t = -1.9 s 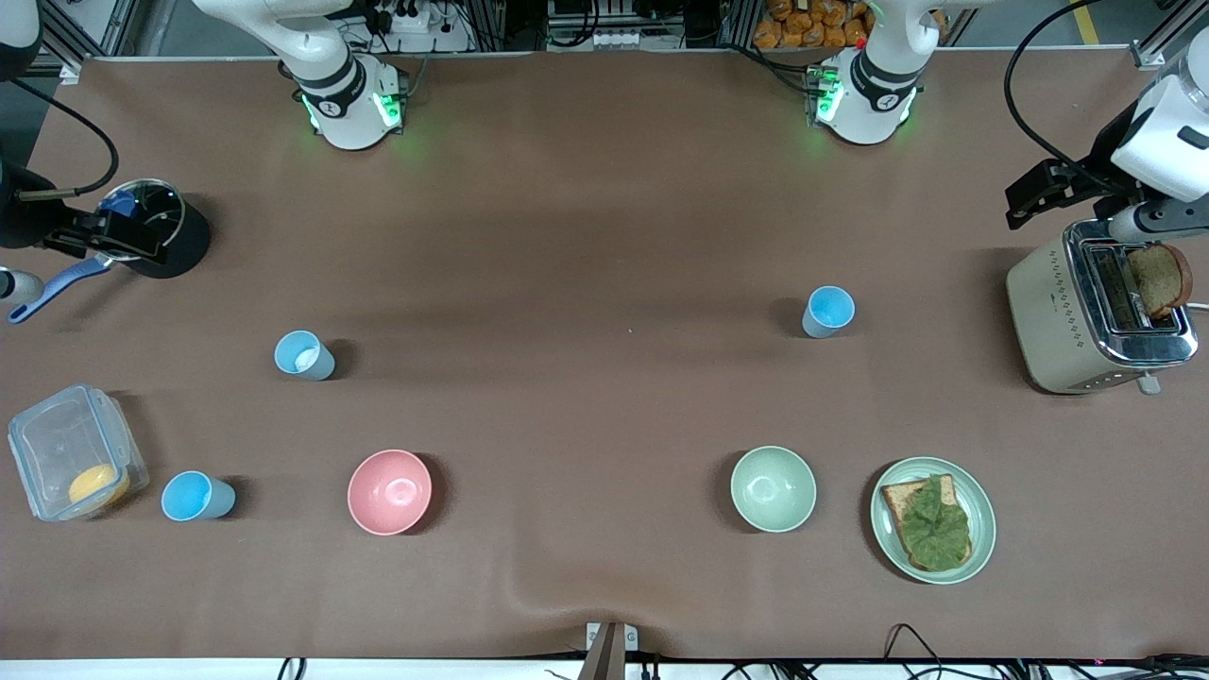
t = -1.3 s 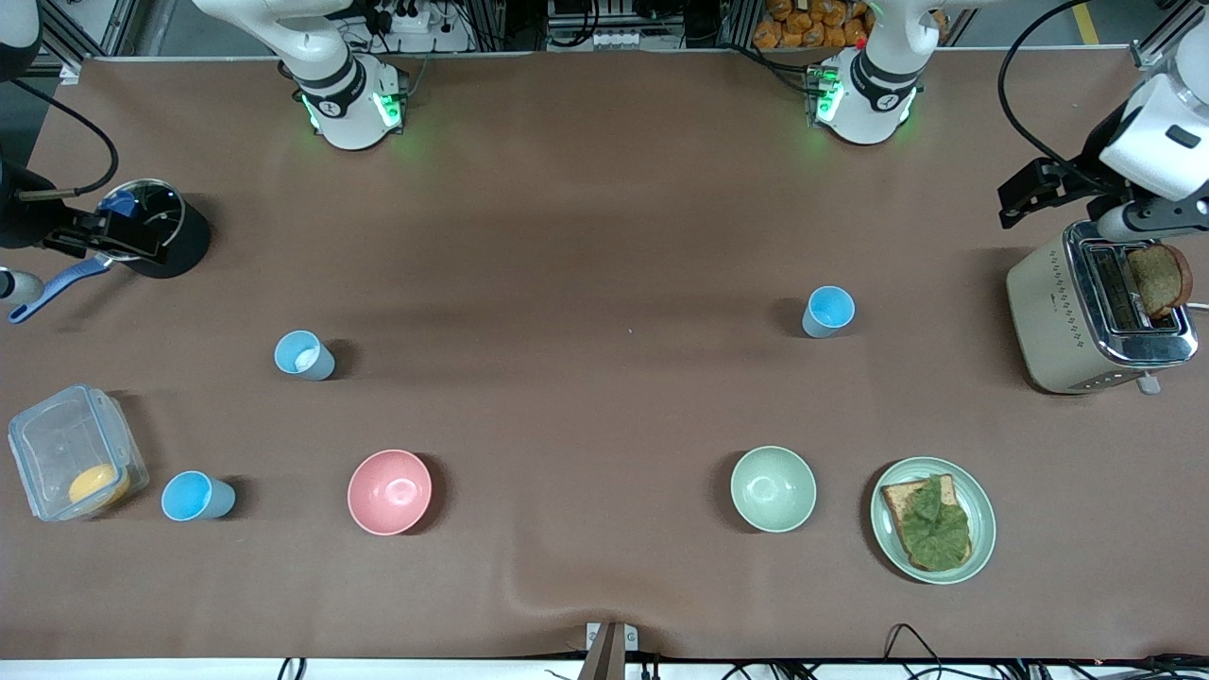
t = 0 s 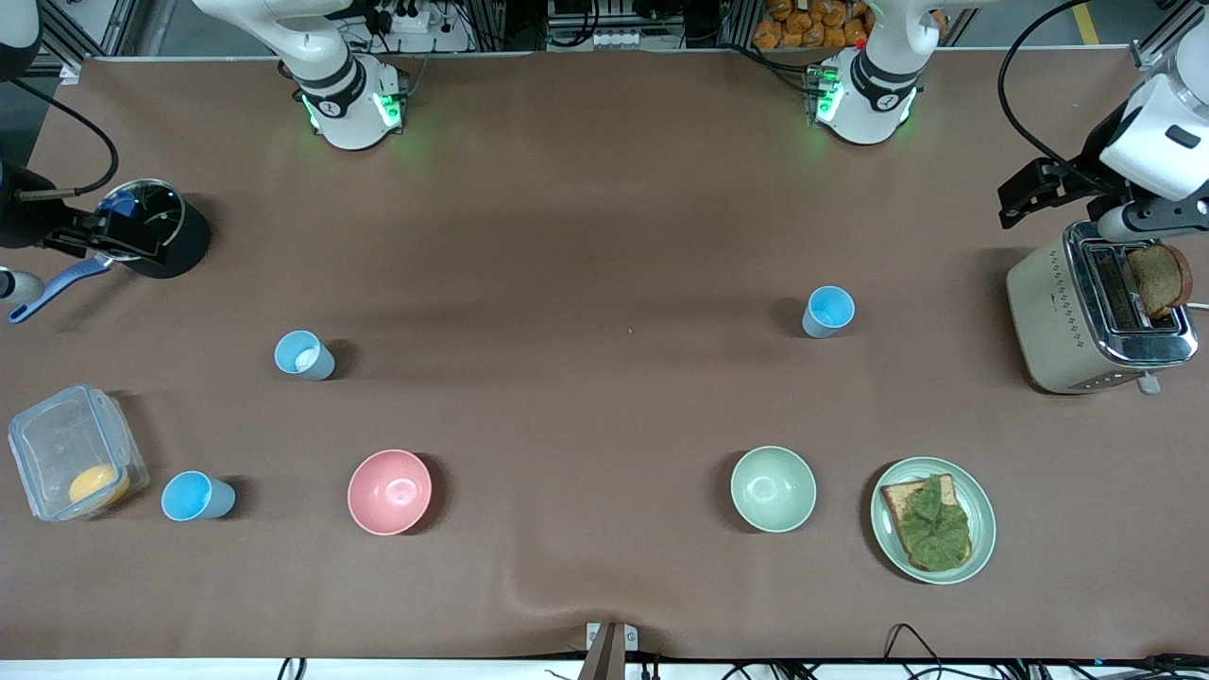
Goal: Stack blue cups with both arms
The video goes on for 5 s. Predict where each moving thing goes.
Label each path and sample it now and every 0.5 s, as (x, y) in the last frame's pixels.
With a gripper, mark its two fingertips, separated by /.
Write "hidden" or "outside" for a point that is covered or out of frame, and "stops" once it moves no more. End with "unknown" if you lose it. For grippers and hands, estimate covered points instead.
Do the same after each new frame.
robot's right gripper: (89, 250)/(162, 256) (89, 250)/(162, 256) (88, 250)/(162, 256) (85, 250)/(158, 256) (118, 280)/(187, 281) (208, 338)/(264, 339) (238, 337)/(289, 337) (249, 337)/(297, 340) (252, 337)/(298, 342) (267, 338)/(297, 342) (285, 344)/(286, 344)

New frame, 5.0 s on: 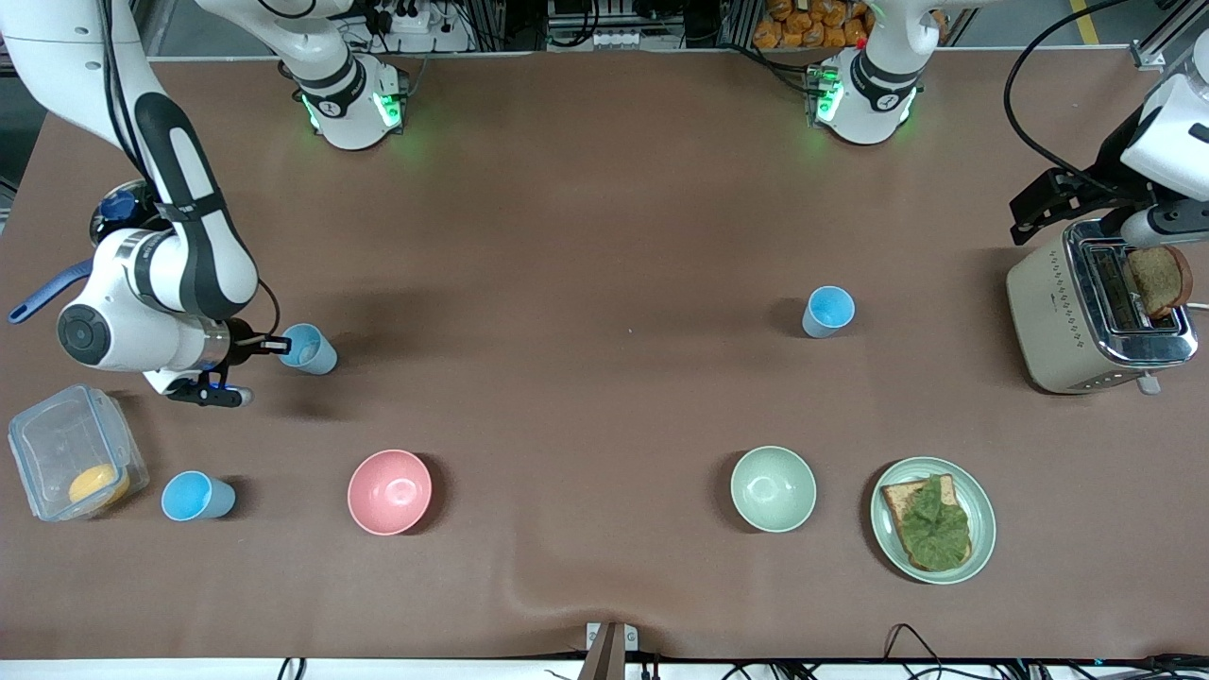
blue cup with white contents: (308, 349) (398, 348) (487, 347) (557, 343) (567, 341) stops
robot's left gripper: (1019, 238)/(1100, 230) (1019, 239)/(1100, 231) (1019, 239)/(1101, 231) (1025, 240)/(1107, 231) (1022, 240)/(1103, 231) (1018, 246)/(1100, 238) (941, 316)/(1009, 313) (894, 324)/(954, 323) (811, 339)/(866, 344) (772, 322)/(824, 324) (781, 322)/(831, 322)
robot's right gripper: (284, 343)/(286, 343) (330, 349)/(331, 349) (475, 339)/(476, 340) (545, 330)/(547, 331) (550, 327)/(563, 331) (466, 332)/(516, 351) (308, 350)/(363, 363) (191, 348)/(250, 351) (123, 286)/(194, 287) (83, 253)/(161, 257) (77, 268)/(149, 273)

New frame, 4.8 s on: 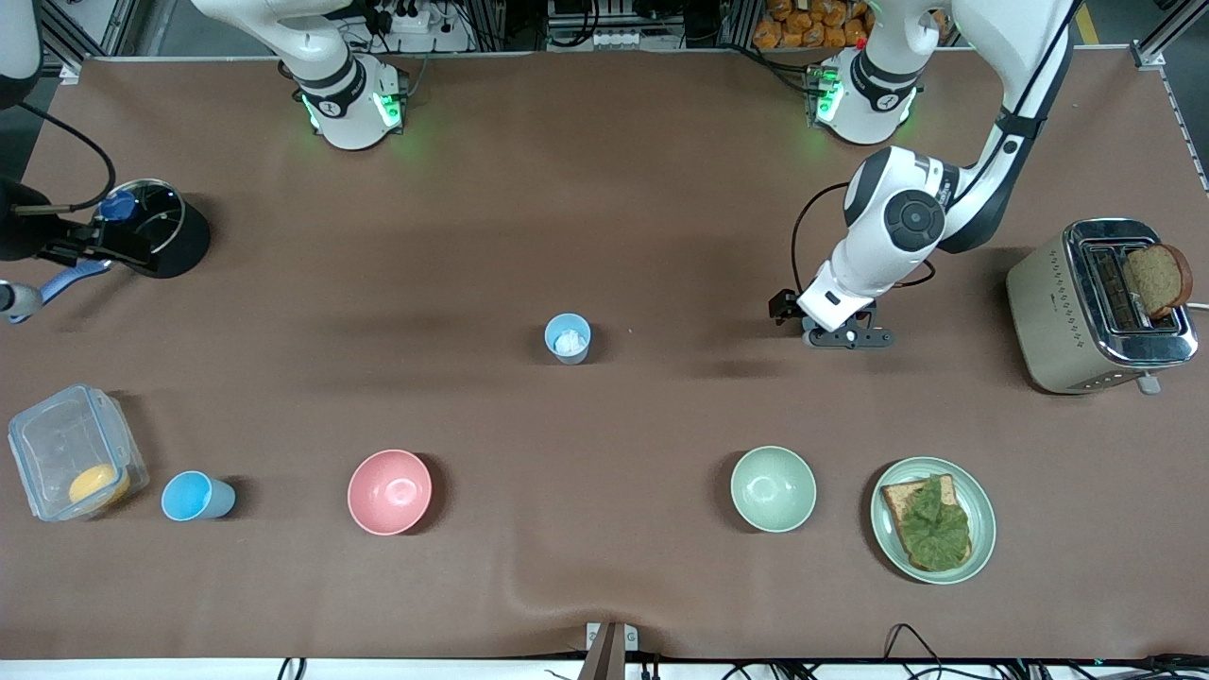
empty blue cup: hidden hidden hidden (827, 317) (827, 325) (741, 308) (667, 305) (615, 307) (589, 307) (574, 312) (568, 322)
robot's left gripper: (779, 322)/(829, 322) (782, 319)/(832, 319) (779, 311)/(828, 311) (799, 314)/(817, 315) (825, 324)/(826, 324) (719, 300)/(720, 301) (631, 274)/(633, 275) (590, 298)/(591, 299) (560, 289)/(562, 290) (550, 298)/(551, 299) (544, 310)/(545, 311)
robot's right gripper: (79, 259)/(153, 263) (77, 269)/(147, 273) (90, 241)/(160, 243) (100, 235)/(173, 236) (99, 234)/(171, 235) stops

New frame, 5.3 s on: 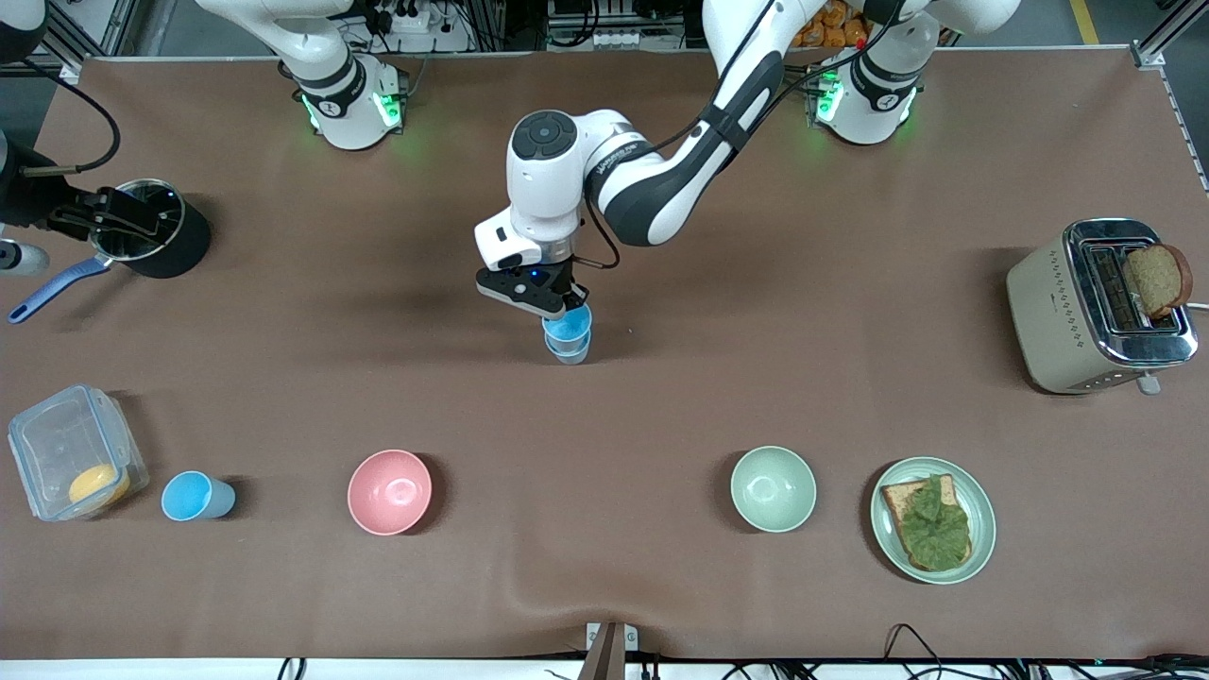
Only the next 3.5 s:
robot's left gripper: (543, 314)/(544, 315) (539, 313)/(545, 315) (536, 309)/(547, 313) (595, 304)/(632, 313) (764, 312)/(833, 328) (956, 258)/(1035, 265) (1054, 236)/(1132, 237) (1047, 241)/(1124, 239)

